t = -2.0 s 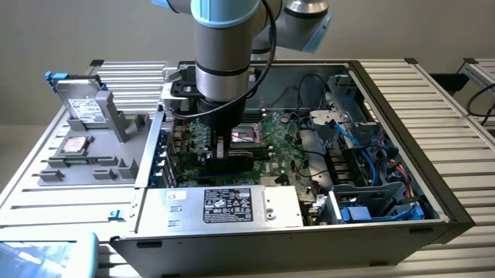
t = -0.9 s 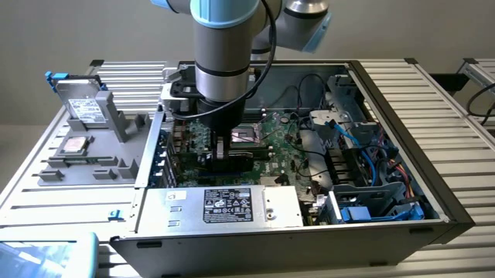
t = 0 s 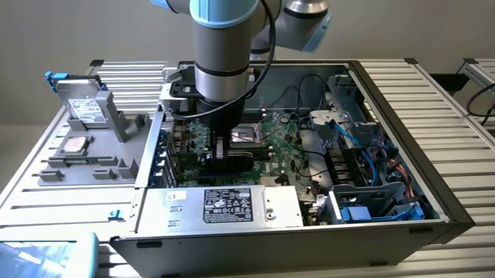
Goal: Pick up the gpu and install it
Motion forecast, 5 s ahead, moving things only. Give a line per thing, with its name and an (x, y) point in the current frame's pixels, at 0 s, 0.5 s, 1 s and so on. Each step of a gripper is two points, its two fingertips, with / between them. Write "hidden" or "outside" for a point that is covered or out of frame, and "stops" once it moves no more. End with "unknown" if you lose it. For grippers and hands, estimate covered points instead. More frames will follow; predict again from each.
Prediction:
gripper: (219, 161)/(219, 168) (219, 161)/(219, 168) (219, 161)/(219, 168) (219, 161)/(219, 168) (219, 161)/(219, 169) (219, 161)/(219, 169) (219, 161)/(219, 169) (219, 161)/(219, 169) (219, 160)/(218, 170) (219, 157)/(219, 170) (218, 150)/(218, 163)

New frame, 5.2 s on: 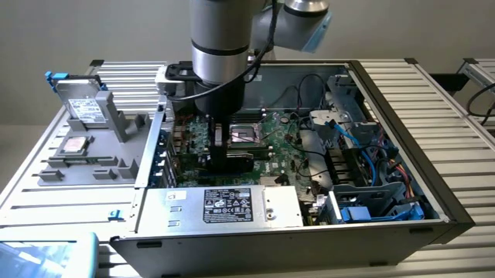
gripper: (218, 147)/(218, 160) (218, 140)/(217, 153) (218, 140)/(217, 153) (218, 140)/(217, 153) (218, 140)/(217, 152) (218, 145)/(218, 148) (215, 147)/(215, 148) (213, 148)/(213, 149) (211, 149)/(211, 150) stops

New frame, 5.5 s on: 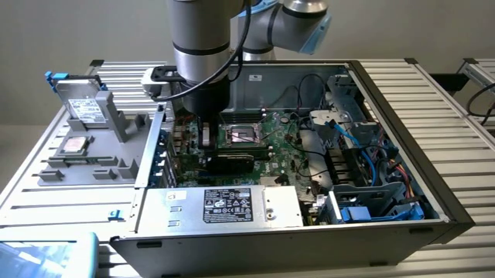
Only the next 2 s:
gripper: (211, 154)/(211, 154) (213, 149)/(213, 149) (224, 149)/(224, 149) (224, 152)/(224, 153) (224, 154)/(224, 155)

